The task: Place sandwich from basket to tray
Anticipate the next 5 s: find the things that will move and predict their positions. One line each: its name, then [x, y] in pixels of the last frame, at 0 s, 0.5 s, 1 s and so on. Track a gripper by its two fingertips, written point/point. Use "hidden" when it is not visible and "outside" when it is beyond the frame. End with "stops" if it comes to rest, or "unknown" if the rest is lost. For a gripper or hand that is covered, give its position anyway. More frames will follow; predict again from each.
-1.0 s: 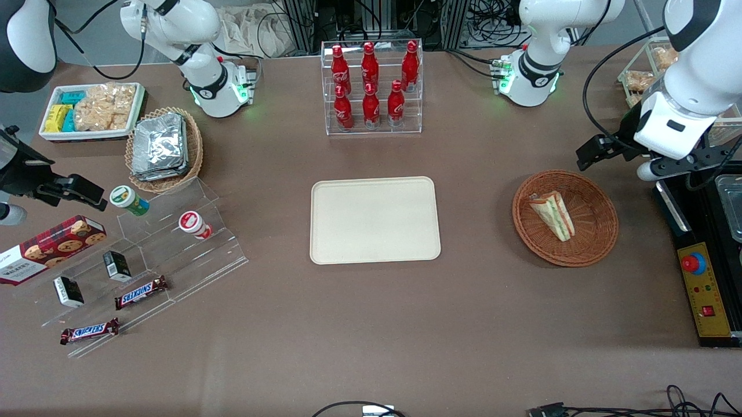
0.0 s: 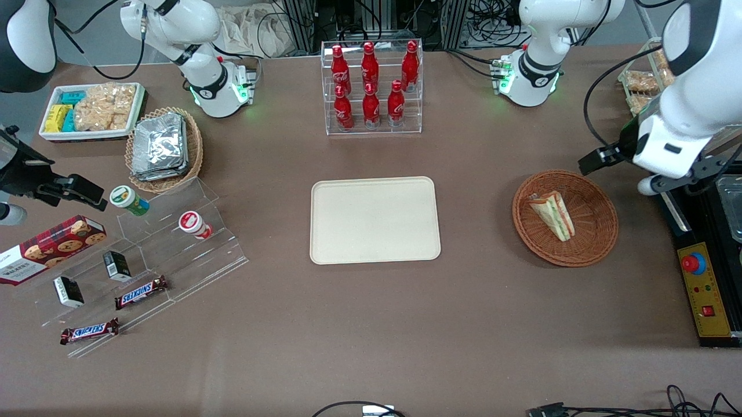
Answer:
wrapped triangular sandwich: [553, 215] [553, 215] [553, 215] [553, 215] [553, 215] [553, 215] [582, 194] [545, 188] [505, 183] [470, 191] [438, 210]
right gripper: [638, 183]/[661, 183] [606, 199]/[628, 197] [575, 214]/[595, 211] [552, 225]/[570, 220] [551, 226]/[569, 220] [553, 226]/[567, 220] [580, 203]/[596, 196] [543, 197]/[559, 190] [502, 192]/[519, 186] [466, 202]/[483, 198] [434, 222]/[448, 221]

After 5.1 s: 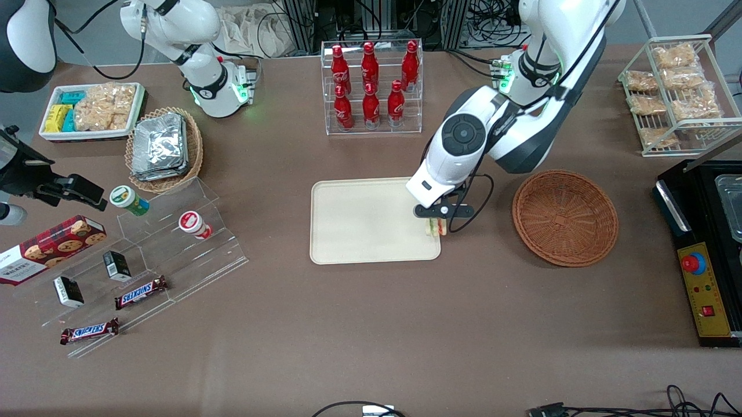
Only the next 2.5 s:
wrapped triangular sandwich: [432, 213] [426, 217] [420, 220] stops
right gripper: [428, 226]/[442, 225] [423, 230]/[437, 229] [417, 234]/[432, 233] [463, 232]/[482, 232] [523, 229]/[545, 230] [558, 227]/[582, 228]

